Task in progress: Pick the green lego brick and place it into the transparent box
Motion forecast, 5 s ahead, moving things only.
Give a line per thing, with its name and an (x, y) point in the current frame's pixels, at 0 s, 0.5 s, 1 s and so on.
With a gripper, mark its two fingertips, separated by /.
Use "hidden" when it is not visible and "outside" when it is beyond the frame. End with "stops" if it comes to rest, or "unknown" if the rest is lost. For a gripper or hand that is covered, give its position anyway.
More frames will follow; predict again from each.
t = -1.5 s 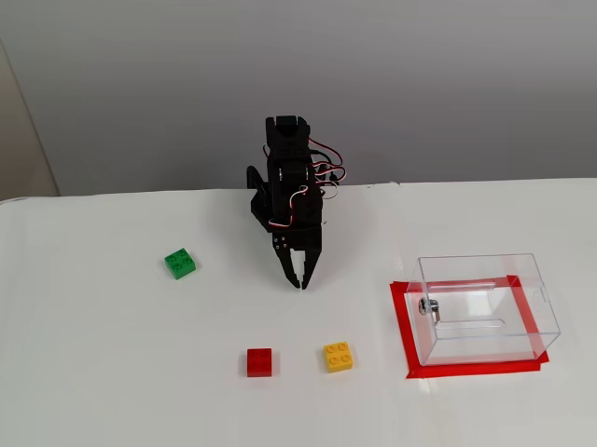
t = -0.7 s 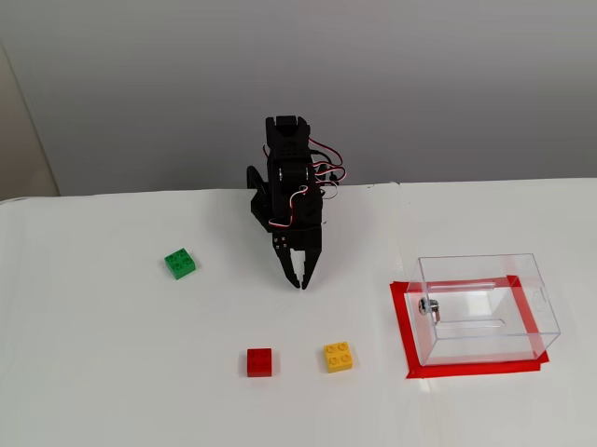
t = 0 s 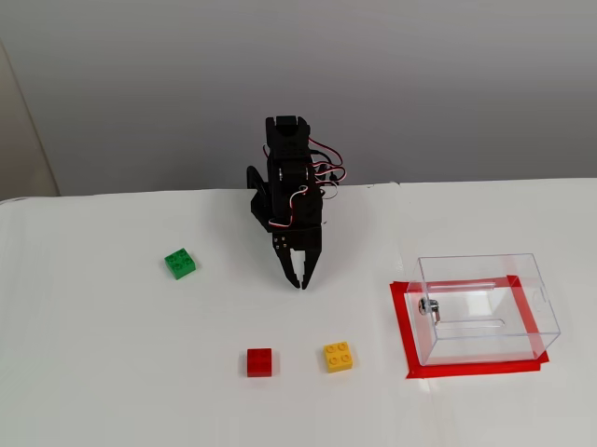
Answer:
black robot gripper: (298, 287)/(304, 288) (294, 285)/(300, 287) (289, 284)/(295, 286) (275, 279)/(280, 281) (240, 263)/(244, 267) (214, 248)/(216, 252) (209, 244)/(211, 248) (205, 245)/(208, 249) (201, 250)/(204, 255) (181, 234)/(202, 258) (160, 229)/(193, 268)

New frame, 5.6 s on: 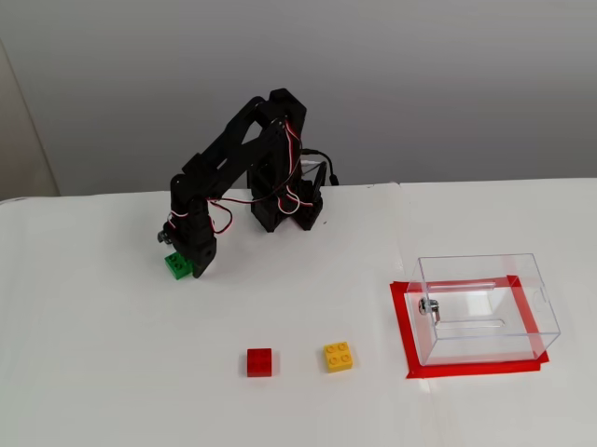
green lego brick: (180, 264) (180, 269) (164, 268) (175, 251) (225, 249) (287, 251) (362, 246) (429, 252) (440, 274) (451, 295) (462, 317)
black robot gripper: (160, 241)/(196, 277) (173, 258)/(195, 277) (159, 256)/(178, 277) (169, 240)/(189, 262) (214, 245)/(240, 258) (270, 256)/(301, 256) (345, 258)/(371, 244) (414, 266)/(432, 248) (432, 278)/(449, 257) (451, 290)/(467, 266) (469, 302)/(484, 275)

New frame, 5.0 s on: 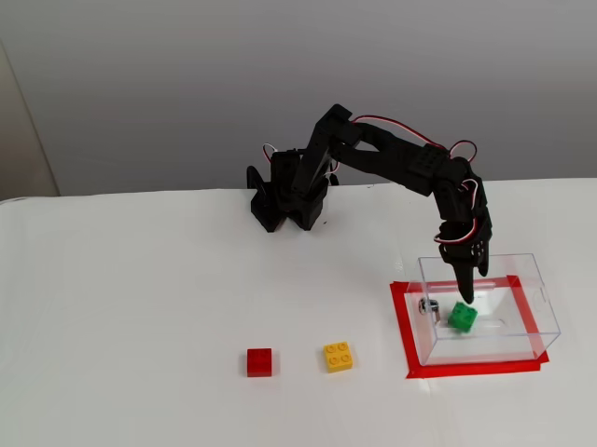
green lego brick: (462, 317) (465, 326) (469, 336) stops
black robot gripper: (469, 302)/(484, 275) (469, 288)/(480, 269) (468, 274)/(476, 264) (417, 262)/(426, 254) (361, 267)/(373, 261) (312, 273)/(325, 271) (287, 280)/(300, 279) (285, 300)/(298, 300) (287, 294)/(300, 294) (289, 288)/(301, 287) (290, 283)/(302, 282)

